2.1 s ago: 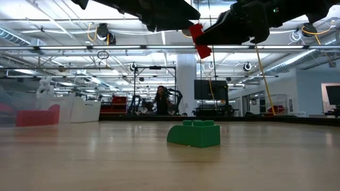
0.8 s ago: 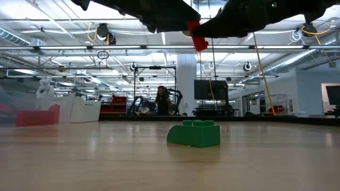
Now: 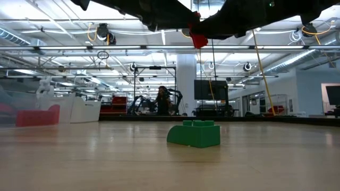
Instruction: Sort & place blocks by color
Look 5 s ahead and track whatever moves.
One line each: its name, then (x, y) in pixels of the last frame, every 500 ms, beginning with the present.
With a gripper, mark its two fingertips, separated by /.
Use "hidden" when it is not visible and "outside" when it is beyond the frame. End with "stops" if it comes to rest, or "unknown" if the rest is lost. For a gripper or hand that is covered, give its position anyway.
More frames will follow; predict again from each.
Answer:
red block: (197, 30) (147, 57) (89, 64) (61, 80) (54, 98) (48, 115) (47, 118) stops
green curved block: (194, 134) (194, 134) (194, 134) (194, 134) (194, 134) (194, 134) (194, 134) (194, 134) (194, 134) (194, 134) (203, 131)
robot's left gripper: (194, 23)/(197, 19) (152, 49)/(156, 50) (82, 59)/(88, 60) (61, 68)/(69, 70) (59, 68)/(73, 72) (138, 24)/(137, 14) (163, 52)/(152, 40) (190, 67)/(174, 52) (196, 105)/(172, 102) (208, 129)/(187, 133) (200, 128)/(189, 134)
robot's right gripper: (193, 32)/(192, 35) (196, 47)/(197, 47) (196, 47)/(197, 48) (196, 46)/(197, 47) (196, 46)/(197, 47) (201, 55)/(201, 56) (217, 54)/(213, 55) (225, 11)/(224, 21) (228, 20)/(226, 28) stops

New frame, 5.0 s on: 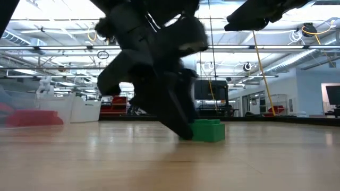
green curved block: (203, 131) (205, 130) (206, 129) (204, 129) (202, 129) (191, 115) (177, 97) (164, 79) (117, 51) (87, 59) (78, 75)
robot's left gripper: (200, 128)/(189, 134) (176, 69)/(174, 69) (205, 101)/(196, 105) (218, 107)/(207, 110) (219, 132)/(209, 137) (215, 138)/(208, 141) (205, 130)/(199, 132) (179, 86)/(178, 88) (125, 57)/(129, 59) (90, 65)/(95, 68) (76, 78)/(81, 81)
robot's right gripper: (227, 19)/(226, 28) (234, 33)/(231, 40) (235, 35)/(232, 42) (233, 33)/(231, 40) (234, 32)/(231, 40) (234, 32)/(231, 40) (234, 32)/(231, 40) (234, 32)/(231, 40) (236, 31)/(232, 39) (236, 27)/(232, 36) (236, 27)/(232, 36)

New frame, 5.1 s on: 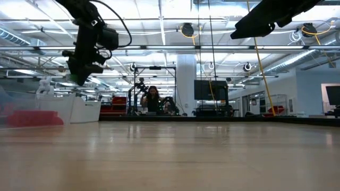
robot's left gripper: (76, 81)/(81, 84) (75, 83)/(83, 90) (113, 64)/(120, 64) (105, 74)/(109, 73) (63, 106)/(62, 115) (78, 98)/(79, 107) (125, 67)/(128, 68) (155, 21)/(156, 21) (113, 19)/(113, 19) (86, 27)/(86, 27) (75, 38)/(75, 38)
robot's right gripper: (236, 27)/(232, 36) (236, 26)/(232, 35) (235, 26)/(232, 35) (235, 25)/(232, 36) (235, 25)/(232, 36) (235, 25)/(232, 36) (232, 18)/(229, 30) (222, 3)/(222, 9) (249, 7)/(249, 7) (258, 38)/(258, 38) (264, 36)/(264, 36)

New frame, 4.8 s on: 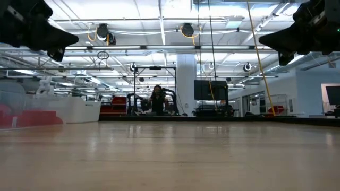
robot's left gripper: (79, 39)/(78, 38) (74, 41)/(73, 41) (73, 46)/(73, 45) (69, 42)/(69, 42) (69, 28)/(68, 28) (78, 39)/(77, 39) stops
robot's right gripper: (261, 38)/(261, 38) (264, 42)/(264, 42) (262, 45)/(262, 45) (262, 49)/(262, 49) stops

